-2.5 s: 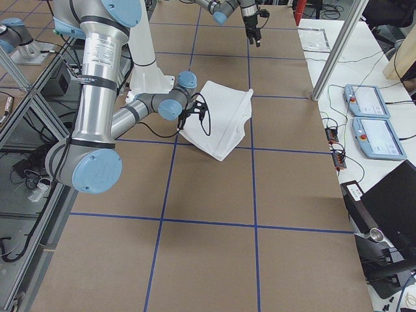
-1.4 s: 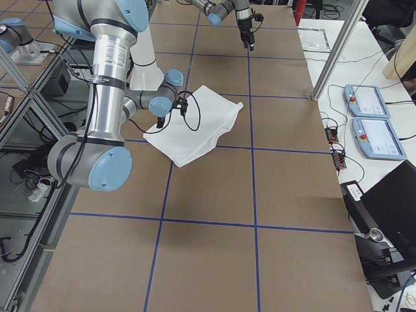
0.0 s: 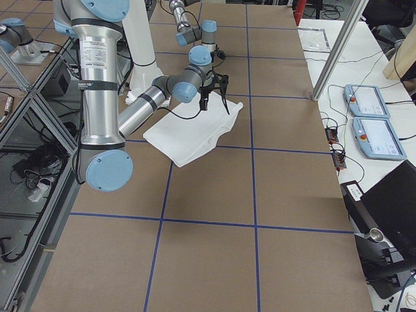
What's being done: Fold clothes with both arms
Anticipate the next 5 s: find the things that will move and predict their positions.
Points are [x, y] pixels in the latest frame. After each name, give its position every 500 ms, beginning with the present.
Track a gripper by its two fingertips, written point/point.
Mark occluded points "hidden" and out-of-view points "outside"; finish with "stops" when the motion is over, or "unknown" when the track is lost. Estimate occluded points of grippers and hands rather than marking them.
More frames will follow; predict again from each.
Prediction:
white shirt: [193, 125] [193, 125] [193, 125] [196, 122] [209, 113] [222, 104] [231, 100] [237, 99] stops
robot's left gripper: [204, 79]/[208, 84] [198, 85]/[202, 89] [199, 88]/[202, 92] [202, 88]/[202, 88] [216, 81]/[217, 81] [240, 74]/[240, 74] [260, 76]/[260, 76] [269, 80]/[269, 80] [274, 76]/[275, 77] [274, 64]/[279, 68] [261, 51]/[265, 56]
robot's right gripper: [209, 94]/[206, 110] [209, 94]/[206, 110] [209, 95]/[206, 111] [209, 95]/[206, 111] [211, 95]/[208, 111] [214, 95]/[211, 110] [214, 95]/[211, 110] [214, 96]/[211, 111] [216, 95]/[213, 110] [217, 94]/[215, 109] [217, 88]/[215, 99]

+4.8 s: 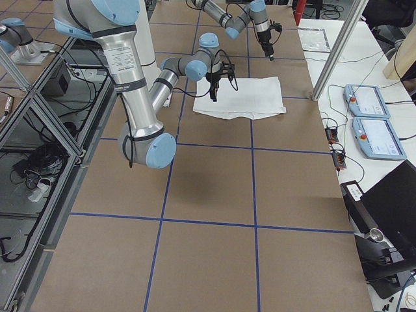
robot's left gripper: [267, 57]/[271, 61] [256, 46]/[259, 50] [252, 45]/[255, 48] [251, 45]/[254, 49] [251, 46]/[253, 49] [250, 46]/[252, 50] [248, 48]/[251, 52] [247, 49]/[250, 53] [242, 53]/[245, 57] [220, 64]/[225, 69] [203, 74]/[208, 79]
robot's right gripper: [217, 89]/[215, 101] [215, 91]/[214, 101] [207, 98]/[209, 106] [203, 102]/[205, 110] [201, 105]/[204, 112] [201, 106]/[204, 113] [202, 111]/[206, 118] [201, 116]/[205, 124] [208, 102]/[211, 112] [211, 91]/[213, 102] [214, 88]/[215, 100]

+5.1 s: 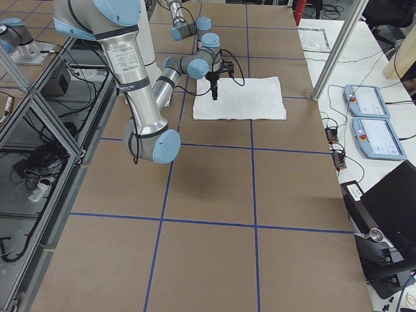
robot's right gripper: [214, 88]/[215, 100] [214, 88]/[215, 100] [214, 88]/[215, 100] [214, 89]/[216, 101] [215, 89]/[216, 101] [214, 89]/[215, 101] [210, 88]/[208, 100] [203, 90]/[197, 100] [200, 96]/[191, 105] [199, 101]/[191, 110] [199, 103]/[191, 111]

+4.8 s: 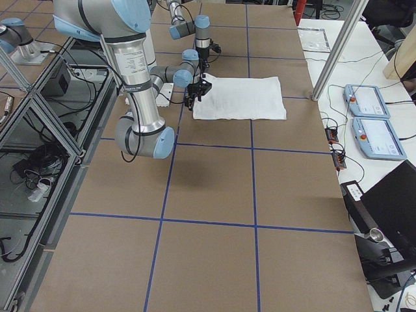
white shirt: [239, 99] [239, 99] [239, 99] [239, 99] [239, 99] [239, 98] [239, 98] [228, 93] [227, 92] stops
robot's left gripper: [203, 78]/[204, 78] [203, 78]/[203, 78] [203, 78]/[203, 78] [203, 78]/[204, 78] [203, 78]/[204, 78] [203, 78]/[204, 78] [203, 77]/[203, 77] [190, 67]/[190, 68] [177, 61]/[177, 61] [199, 52]/[199, 53] [220, 54]/[221, 54]
robot's right gripper: [199, 102]/[191, 111] [199, 104]/[191, 113] [199, 106]/[191, 114] [199, 106]/[191, 114] [198, 108]/[193, 113] [196, 109]/[196, 109] [197, 101]/[197, 102] [190, 94]/[189, 94] [178, 84]/[178, 85] [202, 80]/[202, 81] [227, 80]/[227, 81]

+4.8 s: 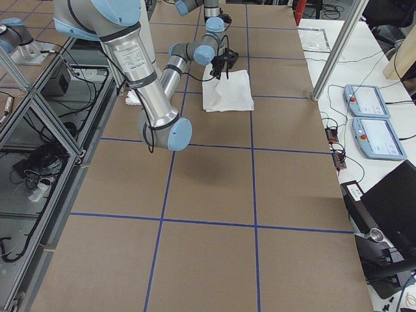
robot's left gripper: [213, 52]/[213, 53] [230, 57]/[230, 57] [237, 61]/[238, 61] [237, 59]/[242, 61] [241, 51]/[247, 55] [242, 38]/[246, 43] [242, 34]/[245, 39] [241, 32]/[245, 38] [241, 31]/[244, 36] [244, 27]/[246, 33] [253, 9]/[253, 16]
robot's right gripper: [219, 78]/[219, 79] [236, 83]/[236, 83] [241, 86]/[240, 87] [244, 84]/[240, 91] [242, 80]/[236, 90] [235, 81]/[231, 90] [235, 84]/[235, 92] [243, 85]/[244, 94] [253, 85]/[255, 94] [264, 83]/[267, 92] [276, 105]/[283, 116]

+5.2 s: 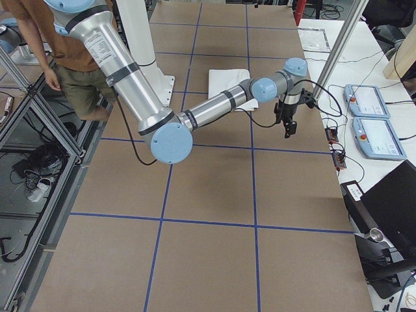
robot's left gripper: [257, 0]/[255, 8] outside outside outside outside stops
robot's right gripper: [278, 124]/[286, 137] [265, 176]/[276, 194] [244, 206]/[253, 227] [228, 217]/[234, 240] [218, 220]/[220, 244] [225, 199]/[225, 222] [227, 184]/[226, 206] [222, 186]/[222, 208] [217, 192]/[215, 214] stops

